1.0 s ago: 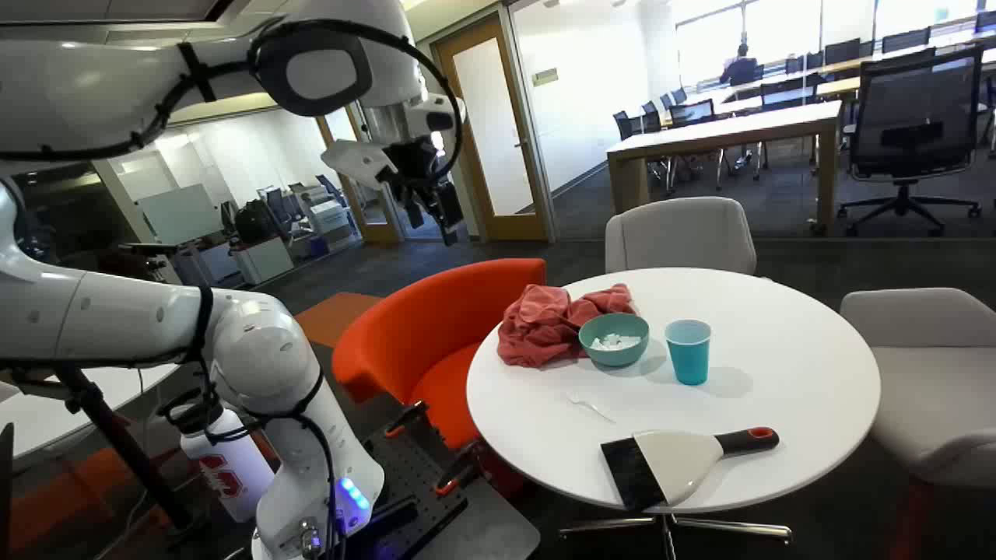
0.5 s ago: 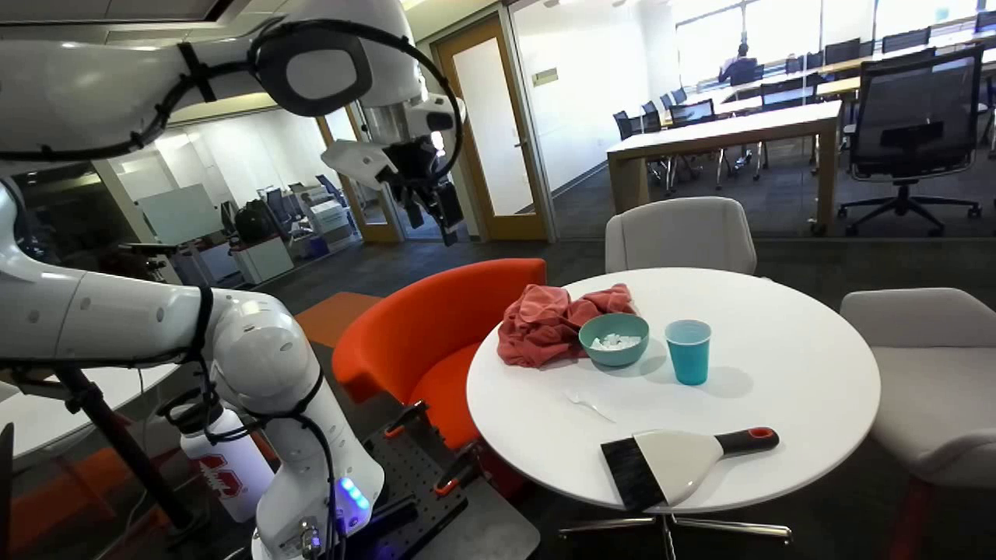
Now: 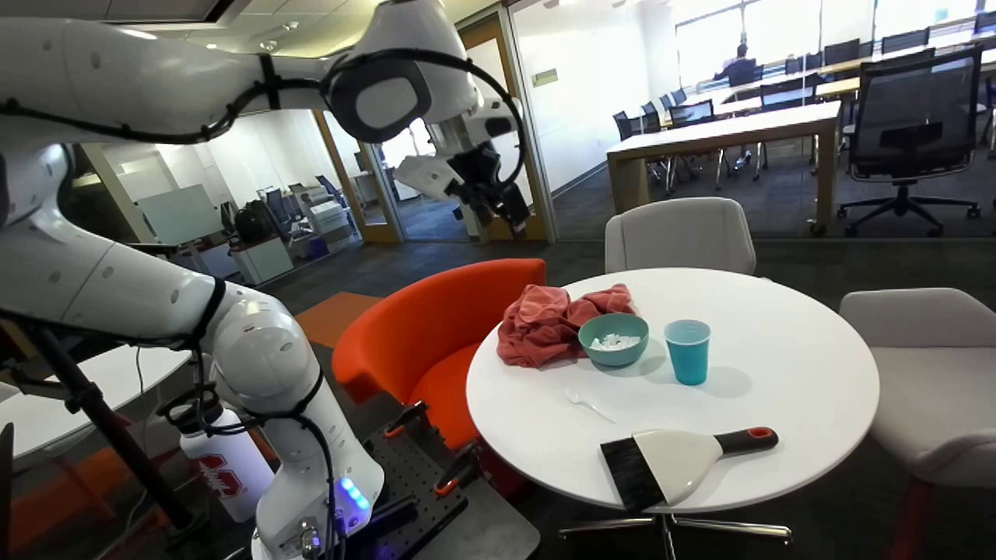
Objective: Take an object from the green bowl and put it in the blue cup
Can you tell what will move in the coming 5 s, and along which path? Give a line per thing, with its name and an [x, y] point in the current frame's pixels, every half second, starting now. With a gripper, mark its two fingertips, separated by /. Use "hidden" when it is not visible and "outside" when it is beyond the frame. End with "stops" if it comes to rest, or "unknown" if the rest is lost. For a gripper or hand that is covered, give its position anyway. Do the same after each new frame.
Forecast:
gripper: [523, 238]/[491, 225] [563, 281]/[534, 266] [566, 281]/[537, 267] [602, 304]/[578, 286] [623, 329]/[600, 311] [622, 330]/[603, 317] [623, 336]/[607, 326] [622, 336]/[606, 327] [620, 340]/[609, 334] [616, 338]/[616, 338] [622, 319]/[622, 318]

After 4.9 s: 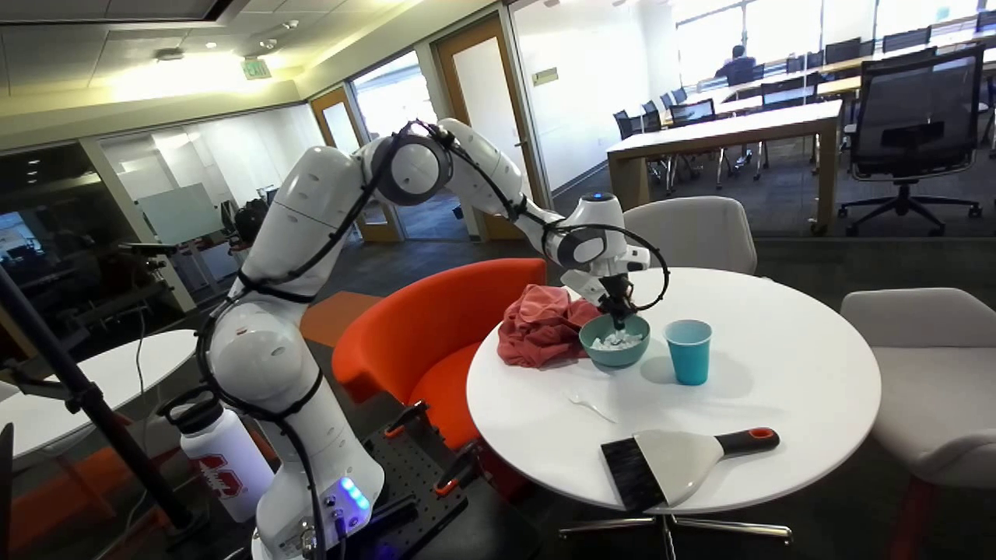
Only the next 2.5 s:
small white piece: [621, 331] [629, 305] [650, 299] [673, 316] [686, 325] [692, 330]
gripper: [622, 328]/[621, 327] [623, 295]/[623, 294] [652, 290]/[651, 290] [674, 312]/[673, 311] [687, 319]/[686, 318] [691, 323]/[690, 321]

